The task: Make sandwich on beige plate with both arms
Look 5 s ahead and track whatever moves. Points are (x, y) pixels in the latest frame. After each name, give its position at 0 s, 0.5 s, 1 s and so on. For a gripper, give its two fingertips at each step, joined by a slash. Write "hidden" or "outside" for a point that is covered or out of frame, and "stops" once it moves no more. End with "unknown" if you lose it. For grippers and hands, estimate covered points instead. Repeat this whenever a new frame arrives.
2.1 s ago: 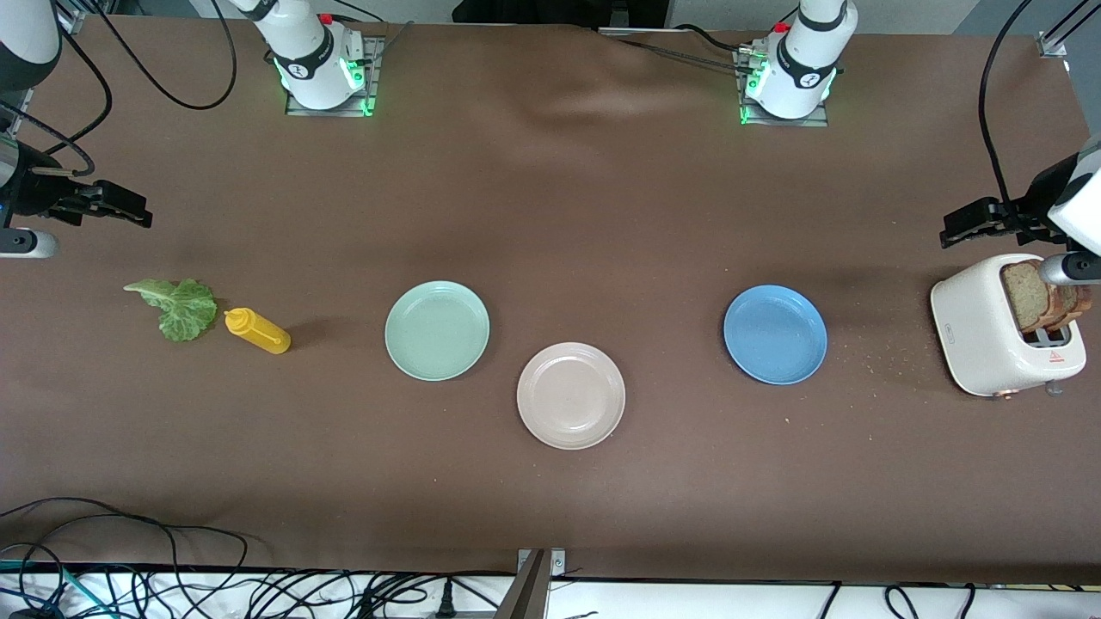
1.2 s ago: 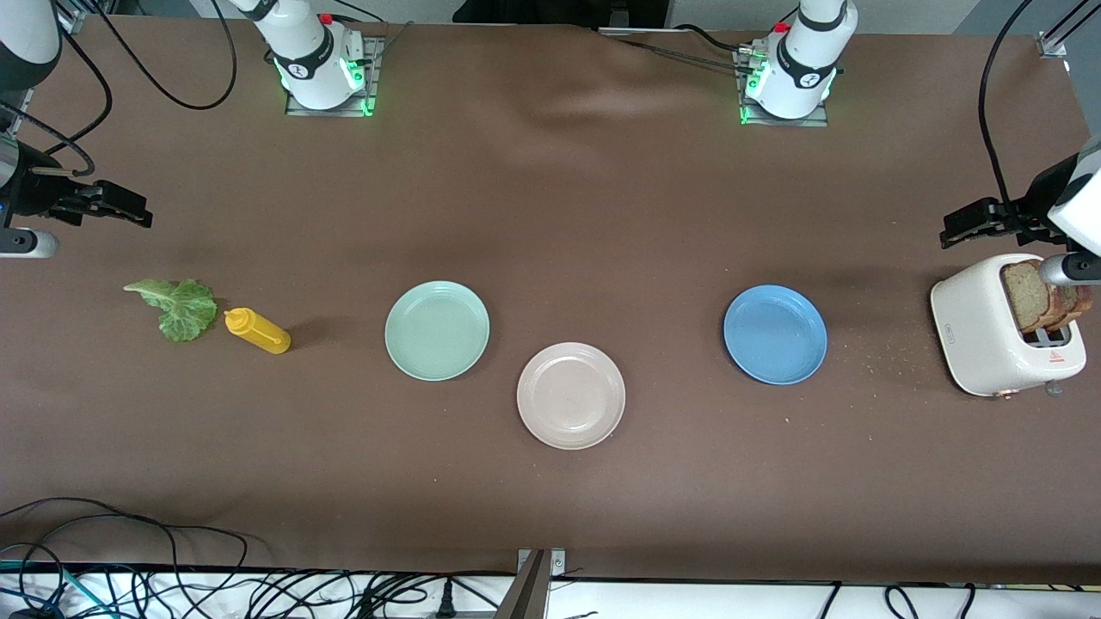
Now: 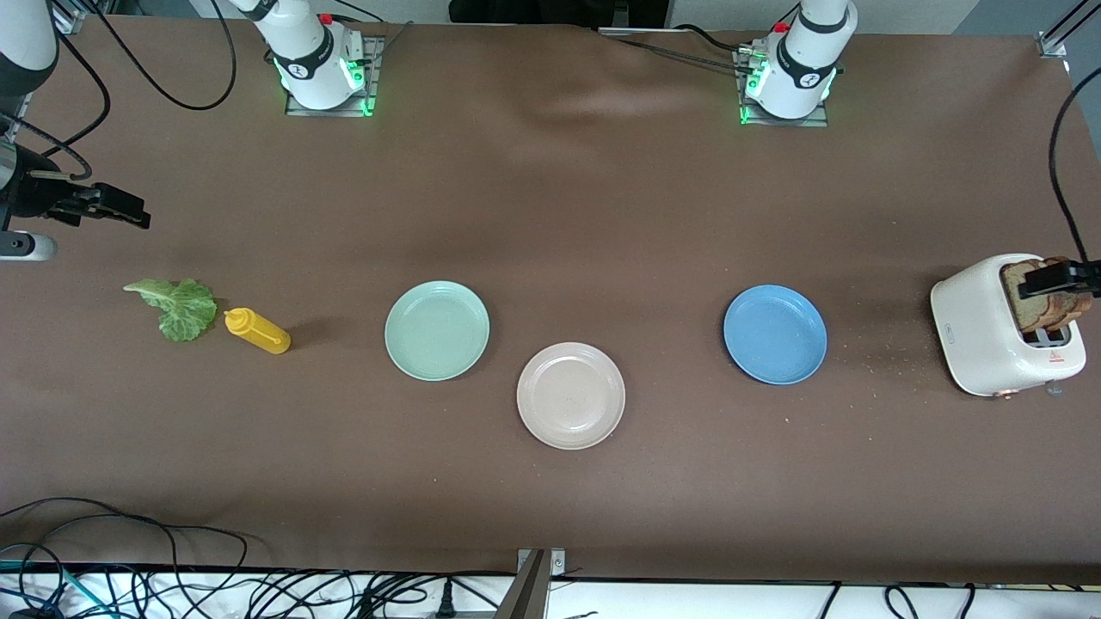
bread slice: (1029, 296) (1029, 296) (1029, 296) (1029, 296) (1029, 296) (1029, 295) (1029, 294) (1022, 290) (1013, 284) (927, 284) (813, 298)
robot's left gripper: (1023, 291)/(1092, 289) (1064, 288)/outside (1042, 297)/outside (1024, 300)/(1083, 297) (1016, 295)/(1073, 293) (997, 297)/(1049, 295) (1025, 290)/(1040, 290) (1039, 285)/(1047, 285) (1068, 271)/(1073, 272) (947, 269)/(951, 270) (830, 284)/(832, 286)
robot's right gripper: (81, 220)/(144, 222) (89, 225)/(149, 227) (76, 224)/(132, 228) (78, 226)/(132, 230) (81, 227)/(134, 231) (82, 227)/(136, 231) (30, 203)/(86, 210) outside/(47, 172) (24, 172)/(78, 183) (33, 180)/(87, 189) (30, 181)/(85, 186)

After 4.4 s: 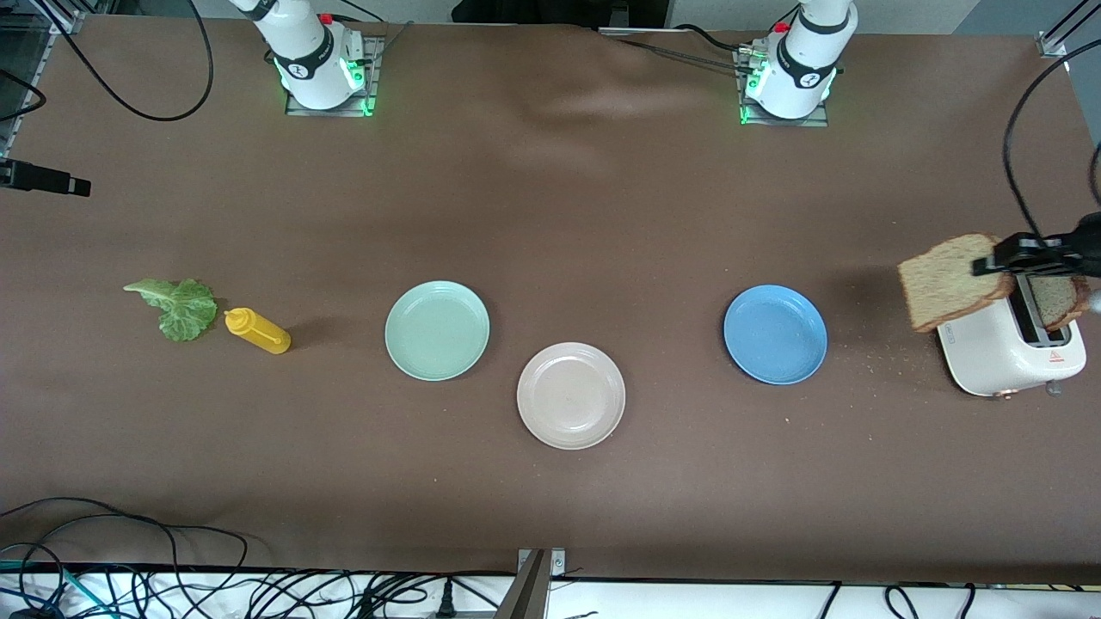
bread slice: (953, 282) (838, 290) (728, 327) (638, 365) (583, 388) (562, 398) (557, 397) (557, 396) (562, 396) stops
robot's left gripper: (977, 268)/(981, 269) (856, 281)/(859, 282) (749, 319)/(751, 320) (654, 356)/(656, 357) (598, 378)/(600, 377) (573, 387)/(576, 386) (568, 384)/(571, 383) (572, 382)/(575, 382) (575, 386)/(588, 386) (583, 390)/(609, 389) (603, 390)/(632, 389)
robot's right gripper: (34, 180)/(87, 189) (31, 181)/(85, 187) (30, 181)/(85, 186) (31, 180)/(85, 185) (32, 180)/(86, 185) (32, 179)/(86, 184) (34, 182)/(88, 188) (41, 187)/(95, 192) (44, 189)/(98, 194) (43, 206)/(103, 211) (79, 226)/(135, 231)

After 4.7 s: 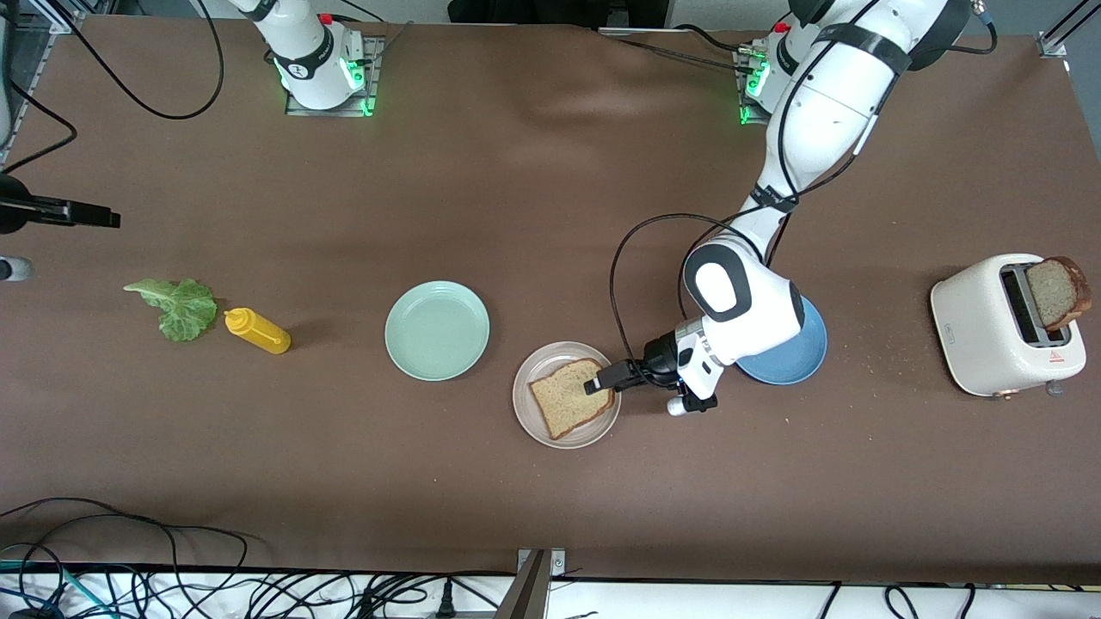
green lettuce leaf: (177, 306) (177, 306) (177, 306) (177, 306) (177, 306) (177, 306) (178, 306) (181, 310) (182, 320) (163, 335) (251, 347)
robot's left gripper: (586, 389)/(613, 387) (617, 390)/(646, 390) (698, 384)/(734, 385) (782, 336)/(826, 342) (834, 298)/(878, 299) (869, 293)/(917, 293) (897, 279)/(951, 283) (906, 257)/(965, 265) (934, 242)/(1001, 251) (940, 235)/(1012, 246) (948, 227)/(1022, 239)
robot's right gripper: (58, 216)/(116, 221) (86, 230)/(141, 233) (94, 237)/(147, 235) (107, 257)/(157, 241) (128, 274)/(168, 247) (142, 290)/(174, 257) (134, 299)/(164, 265) (151, 295)/(165, 279) (154, 295)/(155, 294) (135, 303)/(137, 301) (200, 310)/(202, 308)

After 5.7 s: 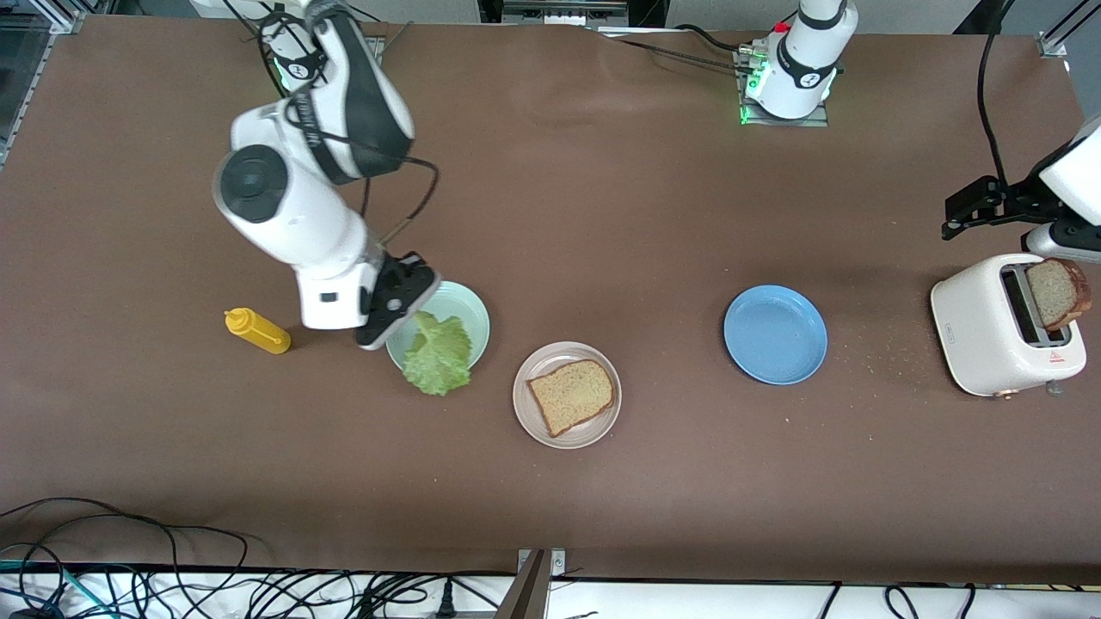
green lettuce leaf: (437, 352) (528, 359) (591, 373) (579, 391) stops
robot's left gripper: (946, 233)/(1019, 244) (938, 241)/(1009, 252) (949, 244)/(1020, 253) (949, 244)/(1020, 253) (954, 247)/(1024, 256) (999, 257)/(1072, 260) (1040, 261)/outside (1018, 261)/(1098, 267) stops
robot's right gripper: (409, 311)/(411, 309) (534, 302)/(536, 300) (551, 352)/(553, 350) (542, 369)/(544, 367) (542, 371)/(543, 369) (537, 382)/(549, 364) (512, 383)/(542, 347) (361, 314)/(418, 285) (188, 255)/(252, 234) (119, 250)/(166, 218) (154, 275)/(183, 232)

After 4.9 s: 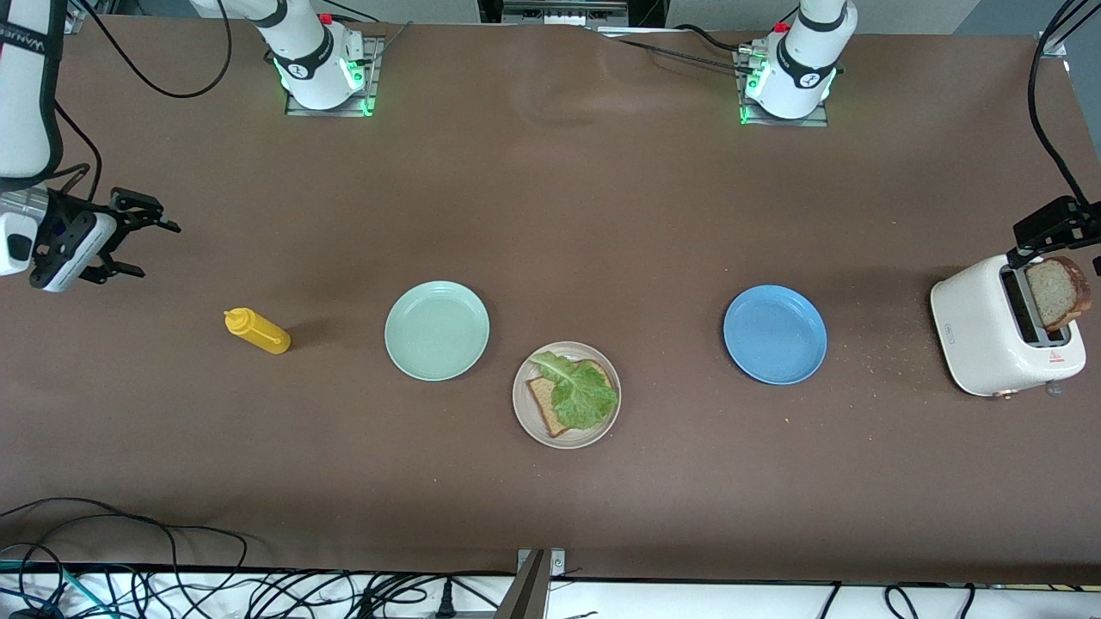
yellow mustard bottle: (258, 330) (258, 330) (258, 330) (260, 329) (263, 329) (299, 341) (362, 345) (446, 320) (488, 313) (483, 320) (478, 320)
robot's right gripper: (144, 271)/(177, 230) (173, 294)/(200, 249) (216, 321)/(239, 279) (236, 343)/(260, 302) (260, 345)/(280, 306) (307, 352)/(312, 335) (373, 355)/(375, 347) (451, 331)/(454, 324) (493, 324)/(496, 318) (485, 333)/(487, 328) (481, 332)/(483, 327)

